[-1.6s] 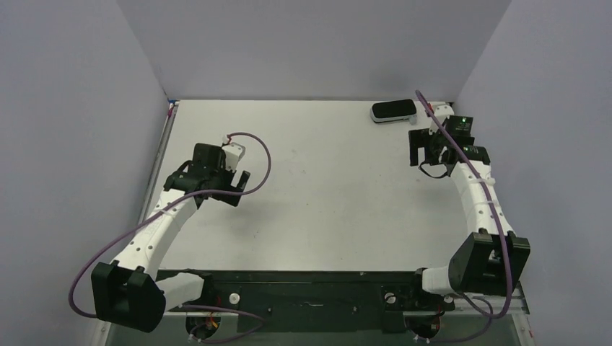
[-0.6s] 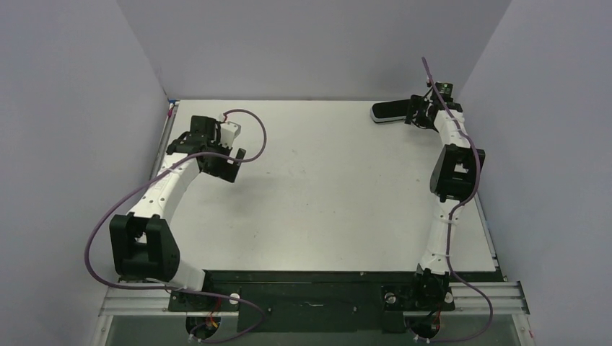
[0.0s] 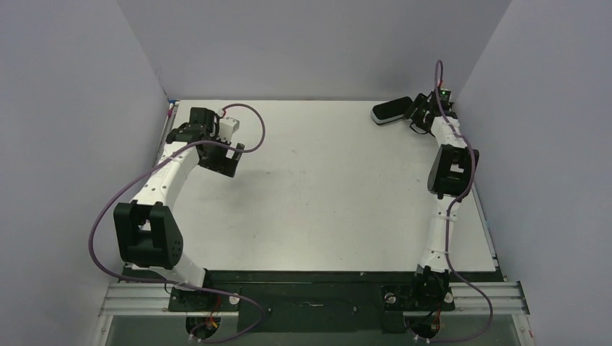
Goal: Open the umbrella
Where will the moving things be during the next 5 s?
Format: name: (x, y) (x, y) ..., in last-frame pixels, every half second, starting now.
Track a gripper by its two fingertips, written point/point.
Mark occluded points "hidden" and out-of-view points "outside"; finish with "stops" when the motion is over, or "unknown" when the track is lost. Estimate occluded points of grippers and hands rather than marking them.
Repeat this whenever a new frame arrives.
black zippered case with grey lining: (393, 110) (393, 110) (393, 110) (391, 110) (376, 113) (352, 133) (315, 181) (312, 214) (323, 217) stops
left gripper: (232, 177)/(244, 144) (234, 176)/(245, 142) (236, 175)/(246, 140) (237, 175)/(248, 139) (237, 175)/(248, 140) (240, 181)/(247, 146) (244, 191)/(242, 155) (232, 191)/(219, 157) (235, 191)/(217, 159) (250, 210)/(241, 183) (263, 237)/(274, 218)
right gripper: (405, 117)/(420, 95) (407, 111)/(426, 94) (407, 105)/(430, 91) (398, 98)/(423, 87) (381, 105)/(401, 91) (358, 124)/(368, 105) (318, 172)/(313, 153) (310, 206)/(296, 192) (336, 210)/(320, 200) (345, 213)/(328, 200) (345, 214)/(328, 200)

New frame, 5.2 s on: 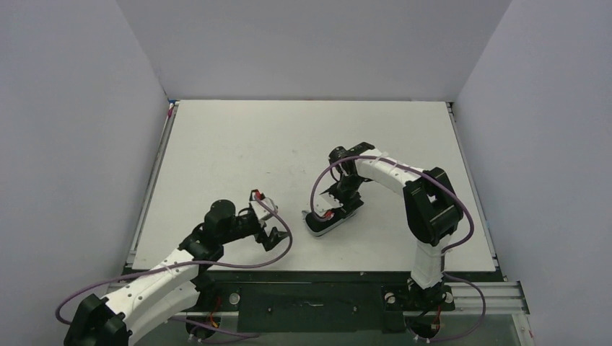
black zippered case with grey lining: (331, 217) (345, 214) (348, 213) (349, 213) (349, 212) (348, 211) (347, 208) (344, 206) (339, 205) stops
left gripper: (271, 249)/(289, 234) (301, 238)/(309, 230) (317, 230)/(320, 225) (323, 224)/(324, 221) (323, 223)/(324, 220) (322, 223)/(323, 220) (321, 220)/(322, 217) (320, 216)/(320, 213) stops
right gripper: (349, 213)/(332, 199) (363, 212)/(346, 196) (366, 212)/(349, 196) (368, 211)/(350, 196) (367, 212)/(352, 196) (366, 212)/(354, 197) (364, 213)/(355, 196) (360, 214)/(352, 196) (353, 214)/(345, 195) (347, 200)/(335, 186) (343, 199)/(327, 186)

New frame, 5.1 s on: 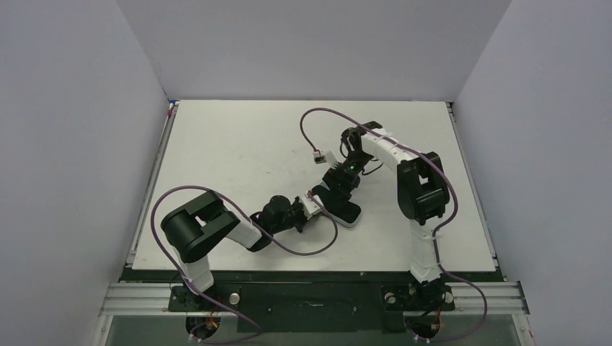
black zippered case with grey lining: (336, 205) (333, 208) (329, 202) (323, 192) (332, 197) (334, 197) (334, 198) (334, 199) (334, 200) (334, 202) (334, 205)
left gripper: (321, 210)/(321, 207) (324, 216)/(324, 213) (329, 221)/(329, 218) (327, 216)/(327, 213) (317, 219)/(318, 216) (315, 218)/(316, 215) (315, 218)/(316, 215) (315, 219)/(316, 216) (319, 222)/(320, 219) (318, 222)/(318, 219) (314, 221)/(314, 218)
right gripper: (341, 202)/(325, 187) (342, 203)/(328, 187) (338, 200)/(328, 182) (331, 191)/(328, 172) (354, 188)/(360, 156) (371, 186)/(367, 160) (360, 192)/(335, 164) (356, 195)/(328, 169) (353, 196)/(331, 178) (352, 200)/(334, 183) (353, 207)/(338, 190)

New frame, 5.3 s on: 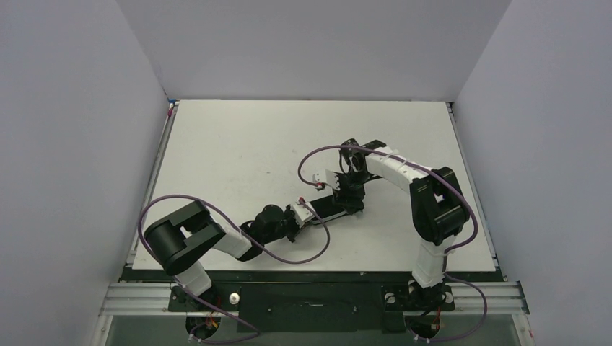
black zippered case with grey lining: (334, 207) (331, 205) (330, 202) (330, 201) (331, 200) (327, 196) (323, 193) (319, 190) (323, 192) (317, 195) (316, 197)
left gripper: (312, 220)/(312, 217) (313, 216)/(313, 213) (316, 212)/(316, 209) (319, 208)/(319, 205) (318, 206)/(318, 203) (321, 209)/(321, 205) (322, 217)/(327, 207) (318, 228)/(328, 213) (285, 204)/(289, 186) (272, 187)/(265, 157) (279, 190)/(270, 162)
right gripper: (353, 212)/(340, 195) (348, 213)/(337, 194) (342, 212)/(330, 194) (342, 205)/(326, 188) (343, 196)/(330, 180) (338, 193)/(330, 174) (333, 191)/(328, 171) (329, 189)/(326, 167) (336, 188)/(328, 168) (336, 192)/(324, 172) (331, 190)/(322, 168)

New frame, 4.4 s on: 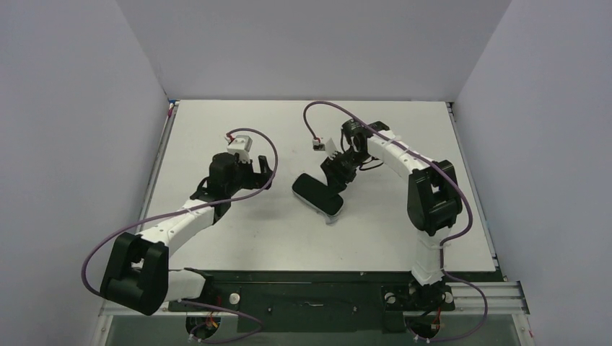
black zippered case with grey lining: (318, 195) (317, 197) (316, 198) (315, 200) (312, 201) (309, 202) (319, 190) (343, 176) (354, 173) (356, 174) (359, 174)
beige folding umbrella: hidden hidden hidden hidden hidden (318, 200) (327, 188) (351, 175) (362, 162) (341, 151) (321, 151)
left gripper: (271, 186)/(265, 157) (278, 190)/(269, 161) (285, 193)/(273, 165) (291, 196)/(277, 169) (273, 189)/(256, 164) (255, 181)/(235, 159) (252, 183)/(233, 161) (251, 183)/(232, 161) (251, 183)/(232, 161) (249, 179)/(230, 157) (245, 176)/(226, 154)
right gripper: (337, 192)/(324, 172) (332, 190)/(322, 169) (327, 189)/(320, 165) (323, 189)/(318, 164) (321, 195)/(312, 177) (320, 201)/(307, 189) (332, 190)/(318, 181) (356, 176)/(342, 169) (368, 163)/(354, 159) (348, 157)/(337, 145) (329, 160)/(318, 143)

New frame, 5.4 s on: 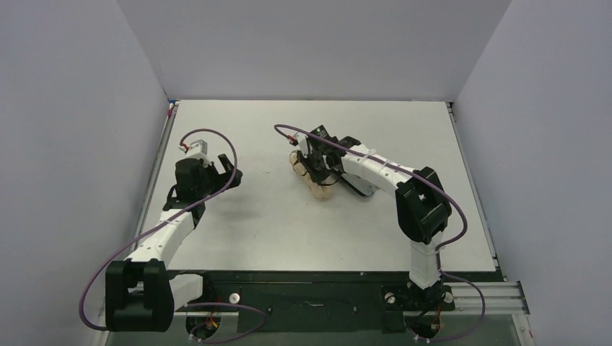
black zippered case with grey lining: (359, 174) (370, 171) (387, 165) (400, 160) (410, 156) stops
beige folding umbrella: (311, 175) (343, 171) (342, 160) (336, 149) (324, 140) (307, 147) (307, 160) (309, 162) (312, 167) (320, 176) (327, 185)
left gripper: (242, 176)/(223, 154) (244, 177)/(225, 155) (252, 171)/(230, 149) (262, 165)/(236, 141) (274, 160)/(244, 135) (280, 150)/(255, 134) (279, 143)/(271, 136) (282, 145)/(279, 142) (274, 141)/(273, 139) (258, 131)/(256, 128) (241, 120)/(239, 117)
right gripper: (318, 180)/(304, 167) (348, 176)/(337, 164) (347, 166)/(339, 153) (340, 157)/(337, 141) (329, 150)/(330, 135) (314, 158)/(317, 146) (315, 171)/(315, 156) (315, 175)/(318, 159) (318, 180)/(322, 163) (328, 188)/(332, 173) (337, 197)/(341, 182)

